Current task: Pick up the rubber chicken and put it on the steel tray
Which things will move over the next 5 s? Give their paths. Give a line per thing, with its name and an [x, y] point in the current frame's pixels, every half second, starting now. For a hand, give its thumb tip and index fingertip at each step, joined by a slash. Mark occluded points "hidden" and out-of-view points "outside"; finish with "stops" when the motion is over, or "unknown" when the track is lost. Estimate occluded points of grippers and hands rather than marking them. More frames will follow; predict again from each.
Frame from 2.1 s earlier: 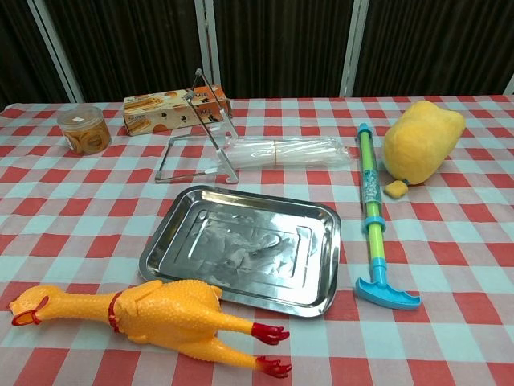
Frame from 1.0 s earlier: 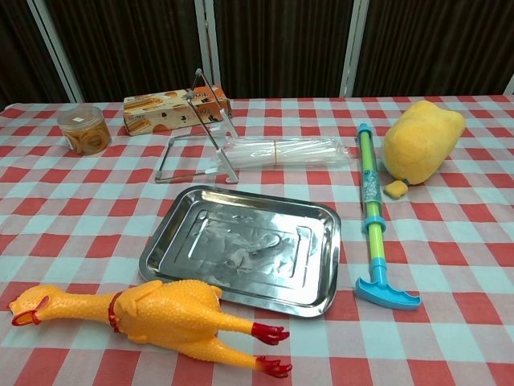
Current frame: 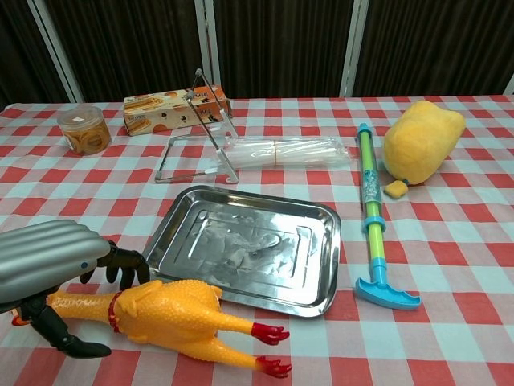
yellow rubber chicken: [157, 319] [157, 319] [172, 317] [184, 273] [190, 150] [262, 92] [319, 102] [369, 122] [397, 134] [397, 138] [395, 141]
left robot hand: [108, 351]/[145, 281] [124, 339]/[148, 286] [140, 322]/[162, 282] [142, 277]/[165, 234] [153, 150]/[173, 109] [225, 91]/[241, 43] [286, 98]/[303, 53] [338, 119]/[352, 74] [365, 133]/[378, 87] [368, 143]/[380, 95] [367, 149]/[379, 102]
right robot hand: outside outside outside outside outside [502, 162]/[455, 61] [451, 184]/[407, 90] [425, 183]/[389, 94] [415, 174]/[394, 93] [414, 172]/[406, 99] [411, 173]/[415, 107]

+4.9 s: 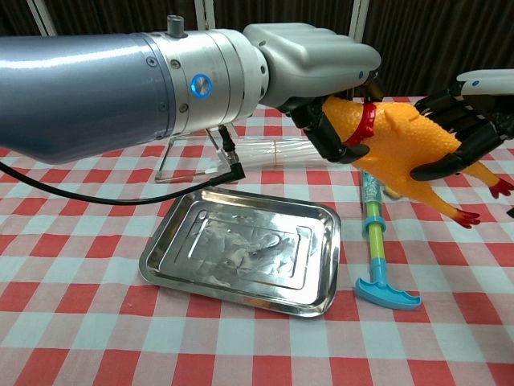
yellow rubber chicken: [396, 142] [390, 138] [386, 142] [385, 141] [399, 147] [400, 145] [396, 148] [389, 156] [338, 175] [285, 217] [263, 247]
left robot hand: [368, 149]/[380, 102] [364, 149]/[375, 101] [360, 144]/[372, 100] [360, 142]/[372, 99] [373, 149]/[383, 105] [373, 155]/[384, 107] [367, 158]/[379, 110] [355, 163]/[365, 114] [302, 179]/[307, 135] [257, 224]/[258, 188] [209, 219]/[233, 151]
right robot hand: [412, 174]/[416, 107] [408, 170]/[410, 105] [418, 185]/[412, 115] [429, 195]/[408, 111] [426, 185]/[410, 111] [423, 169]/[415, 108] [439, 174]/[418, 110] [483, 202]/[423, 117] outside outside outside

